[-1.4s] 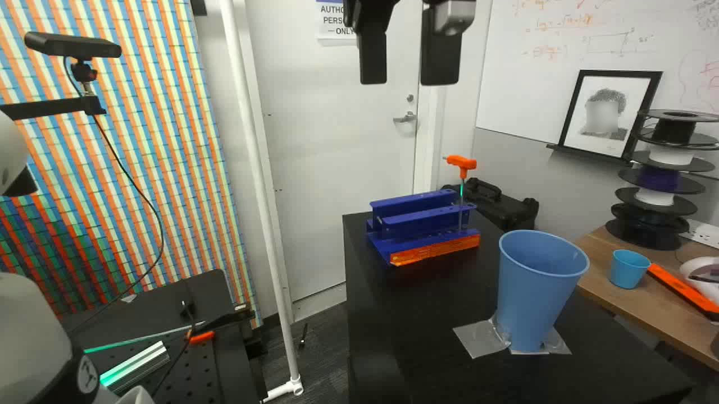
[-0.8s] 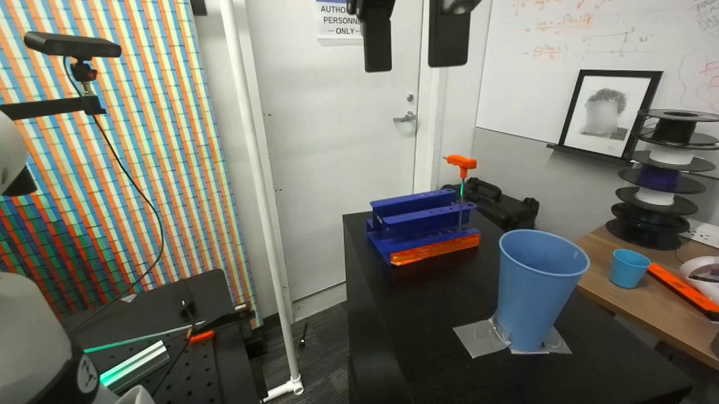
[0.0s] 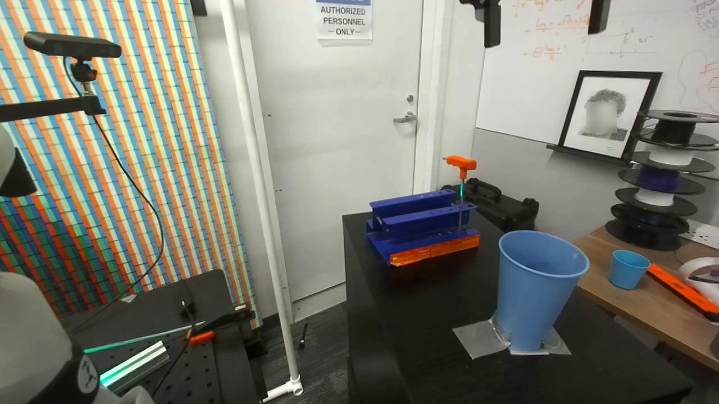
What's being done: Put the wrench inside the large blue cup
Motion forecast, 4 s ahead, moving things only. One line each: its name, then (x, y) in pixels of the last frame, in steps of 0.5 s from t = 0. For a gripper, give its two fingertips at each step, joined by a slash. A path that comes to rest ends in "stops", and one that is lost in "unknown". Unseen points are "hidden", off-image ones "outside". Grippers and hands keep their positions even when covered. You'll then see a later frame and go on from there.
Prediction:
orange T-handle wrench: (461, 191) (461, 191) (461, 191) (461, 191) (464, 189) (468, 188) (475, 133) (516, 90) (545, 156)
gripper: (598, 27)/(496, 45) (554, 124)/(485, 119) (517, 154)/(462, 149) (503, 167)/(457, 166) (480, 174)/(464, 174) (477, 164)/(467, 164) (484, 109)/(472, 111) (524, 55)/(508, 58) (573, 116)/(551, 117)

